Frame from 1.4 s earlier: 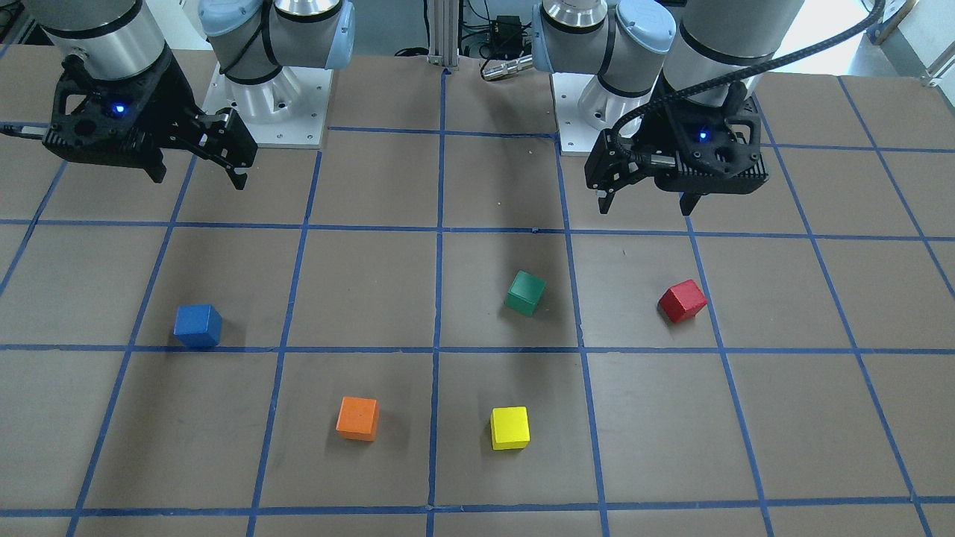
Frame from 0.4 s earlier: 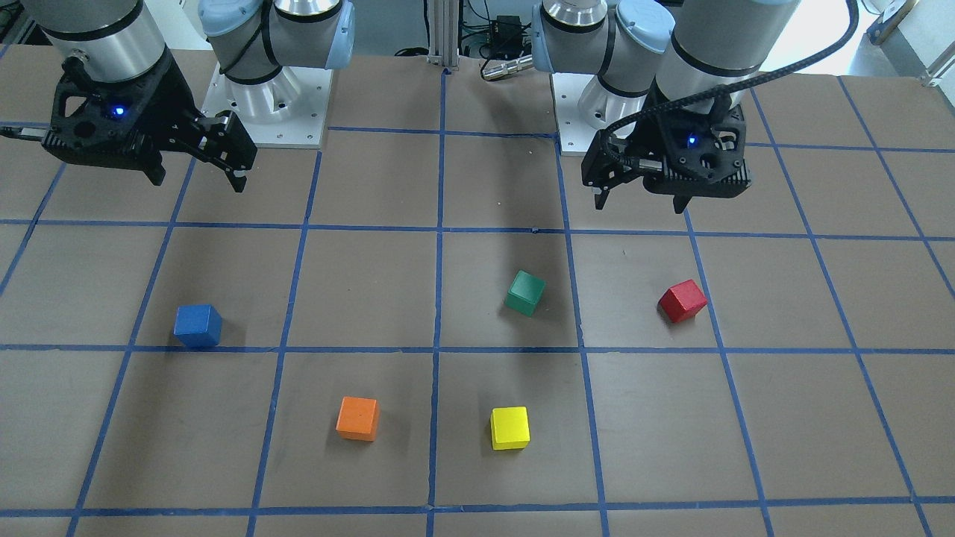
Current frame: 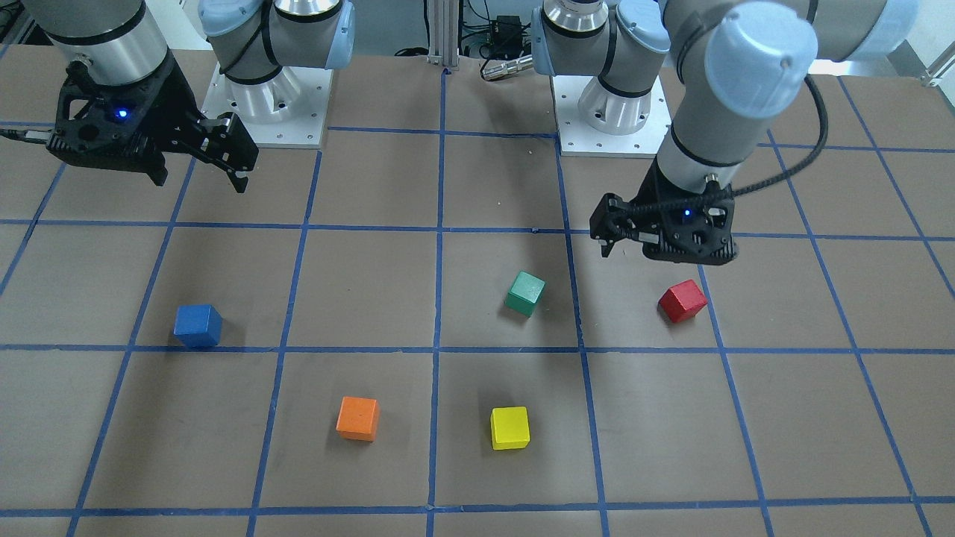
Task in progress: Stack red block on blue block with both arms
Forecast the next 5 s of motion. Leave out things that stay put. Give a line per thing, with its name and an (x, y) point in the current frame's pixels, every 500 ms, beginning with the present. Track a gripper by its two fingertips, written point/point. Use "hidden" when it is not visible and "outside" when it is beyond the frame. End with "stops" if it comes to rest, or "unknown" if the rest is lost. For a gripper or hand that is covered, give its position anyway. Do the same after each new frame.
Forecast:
red block: (682, 301) (682, 301) (682, 301) (682, 301) (671, 304) (628, 315) (582, 327) (520, 345) (459, 363) (441, 359) (434, 355)
robot's left gripper: (673, 256)/(607, 251) (693, 298)/(637, 294) (708, 295)/(655, 294) (709, 290)/(659, 290) (691, 292)/(657, 292) (693, 302)/(663, 301) (582, 314)/(549, 307) (497, 333)/(463, 326) (469, 351)/(437, 345) (456, 345)/(425, 339) (486, 338)/(430, 328)

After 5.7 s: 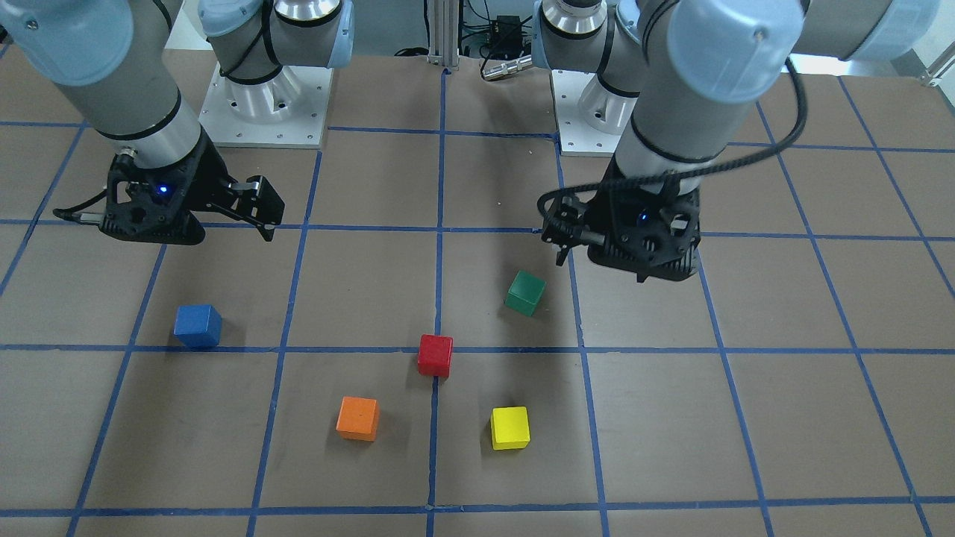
red block: (434, 355) (434, 355) (434, 355) (434, 355) (433, 356) (432, 358) (421, 351) (404, 343) (330, 330) (256, 318) (192, 308)
robot's left gripper: (633, 279)/(560, 264) (658, 228)/(583, 213) (670, 215)/(593, 203) stops
robot's right gripper: (269, 236)/(200, 231) (347, 288)/(280, 285) (405, 306)/(343, 303) (450, 339)/(391, 333) (460, 352)/(405, 345) (456, 356)/(408, 350) (452, 355)/(421, 351) (425, 338)/(390, 332) (335, 317)/(297, 310) (261, 319)/(223, 313) (213, 307)/(175, 304)

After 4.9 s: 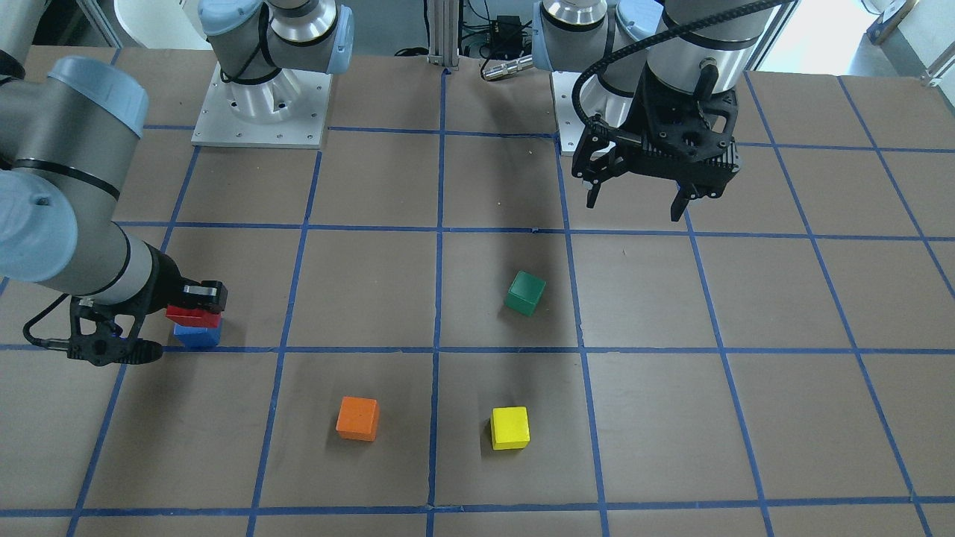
robot's right gripper: (219, 307)/(181, 304) (200, 313)/(163, 314) (201, 312)/(165, 314) (201, 315)/(165, 318) (204, 309)/(168, 311) (201, 306)/(167, 308) (204, 306)/(170, 307) (203, 308)/(169, 310) (202, 310)/(167, 311) (202, 310)/(168, 312) (207, 310)/(159, 312)

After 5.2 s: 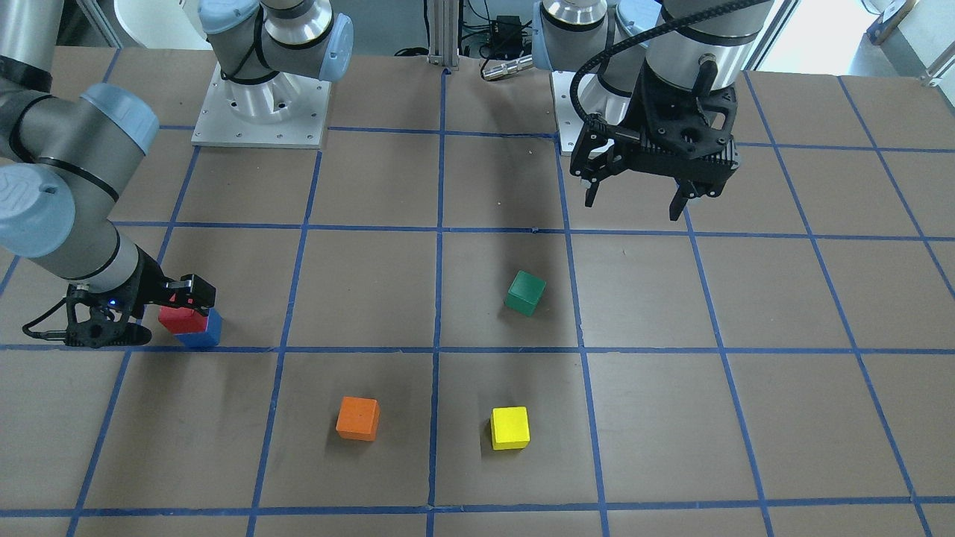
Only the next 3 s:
robot's right gripper: (205, 310)/(145, 313) (175, 274)/(106, 275) (194, 218)/(121, 214) (230, 205)/(155, 204) (235, 193)/(161, 185) (246, 190)/(171, 182) (246, 189)/(171, 182)

